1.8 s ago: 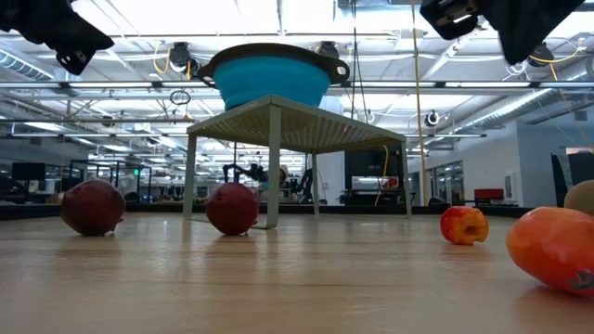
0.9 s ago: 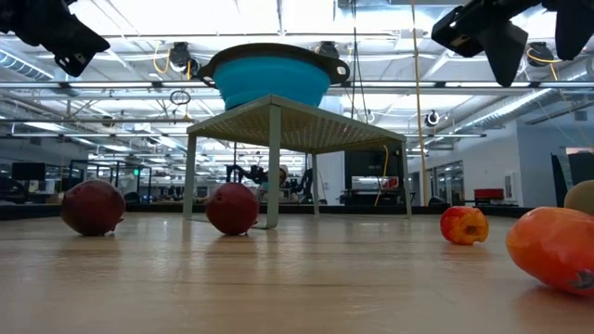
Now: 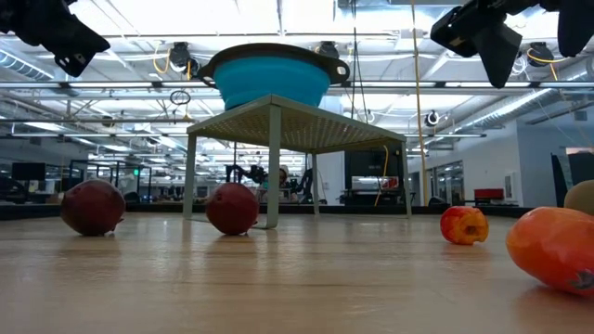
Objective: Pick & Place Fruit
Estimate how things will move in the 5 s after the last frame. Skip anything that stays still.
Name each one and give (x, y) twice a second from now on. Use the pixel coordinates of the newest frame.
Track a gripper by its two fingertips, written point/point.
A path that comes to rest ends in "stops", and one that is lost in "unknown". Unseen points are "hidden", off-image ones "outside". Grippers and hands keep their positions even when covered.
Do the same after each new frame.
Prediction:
tan potato: (592, 208) (592, 208) (592, 208) (592, 208) (592, 208) (592, 208) (592, 208) (592, 208) (592, 208) (590, 208) (576, 208)
robot's left gripper: (108, 47)/(108, 46) (107, 46)/(107, 46) (107, 46)/(106, 45) (104, 41)/(103, 40) (110, 23)/(109, 23) (115, 31)/(115, 30) (117, 22)/(116, 21) stops
robot's right gripper: (565, 57)/(502, 85) (569, 54)/(499, 87) (568, 49)/(486, 95) (553, 32)/(472, 85) (590, 88)/(492, 121) outside/(552, 159) outside/(550, 197) outside/(547, 210) outside/(553, 220) outside/(544, 216) outside/(541, 216)

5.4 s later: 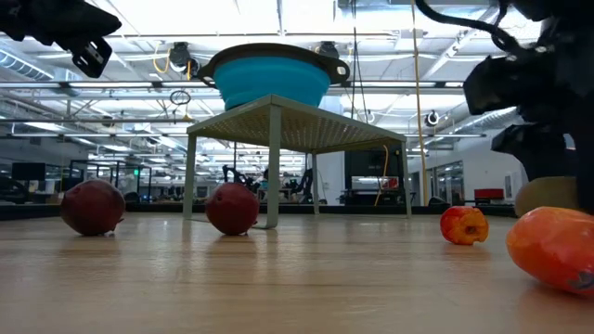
tan potato: (565, 207) (510, 112) (457, 35) hidden hidden (393, 0) (372, 8) (353, 7) (336, 1) (328, 8) (314, 18)
robot's right gripper: (579, 207)/(546, 213) (498, 93)/(493, 130) outside/(435, 43) outside outside outside outside/(359, 17) outside/(342, 6) outside (324, 0)/(326, 13) (319, 11)/(321, 20)

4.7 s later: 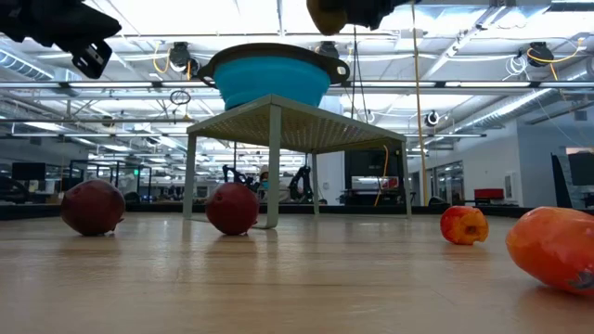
tan potato: (327, 11) (307, 21) (281, 39) (285, 51) (287, 53) (287, 54) hidden hidden hidden hidden hidden
robot's right gripper: (323, 4)/(325, 15) (307, 10)/(308, 19) (280, 37)/(283, 44) (287, 50)/(289, 57) (288, 53)/(290, 60) (288, 52)/(291, 61) (288, 50)/(290, 61) (284, 44)/(288, 55) (293, 4)/(298, 18) outside/(315, 0) outside

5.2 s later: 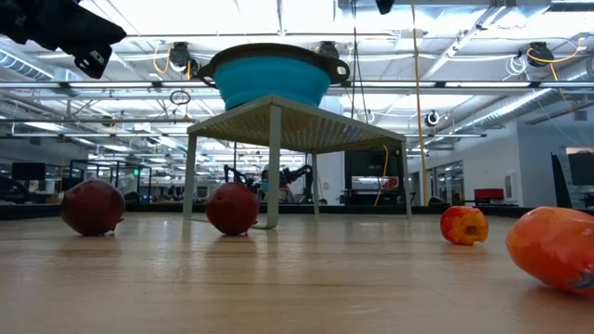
robot's right gripper: outside outside outside outside outside (464, 8)/(464, 8) (484, 12)/(484, 12) (502, 30)/(502, 30) (504, 46)/(504, 46) stops

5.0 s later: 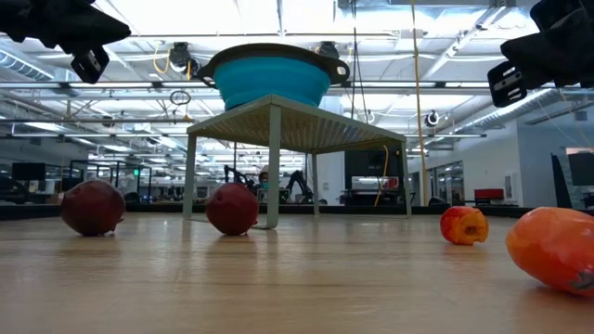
robot's left gripper: (129, 31)/(127, 28) (136, 42)/(135, 41) (152, 24)/(152, 24) (134, 29)/(134, 29) (100, 47)/(100, 47) (82, 80)/(82, 80) (103, 93)/(103, 93) (106, 97)/(106, 97) (104, 99)/(108, 96) (96, 106)/(117, 89) (92, 109)/(122, 84)
robot's right gripper: (505, 48)/(505, 48) (505, 48)/(505, 48) (505, 48)/(505, 48) (506, 61)/(506, 61) stops

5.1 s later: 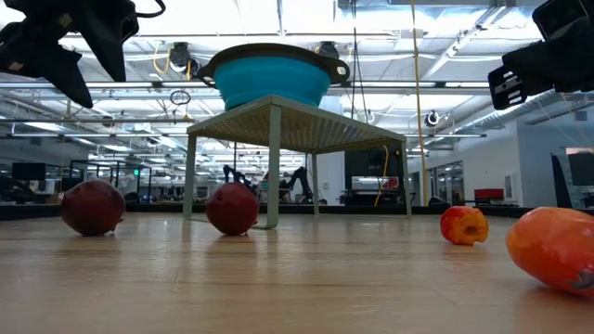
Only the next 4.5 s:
robot's left gripper: (93, 108)/(123, 83) (88, 112)/(119, 88) (92, 118)/(135, 88) (83, 142)/(134, 113) (75, 179)/(131, 161) (71, 205)/(129, 193) (73, 215)/(128, 207) (69, 229)/(126, 225) (62, 230)/(119, 227) (78, 229)/(107, 227)

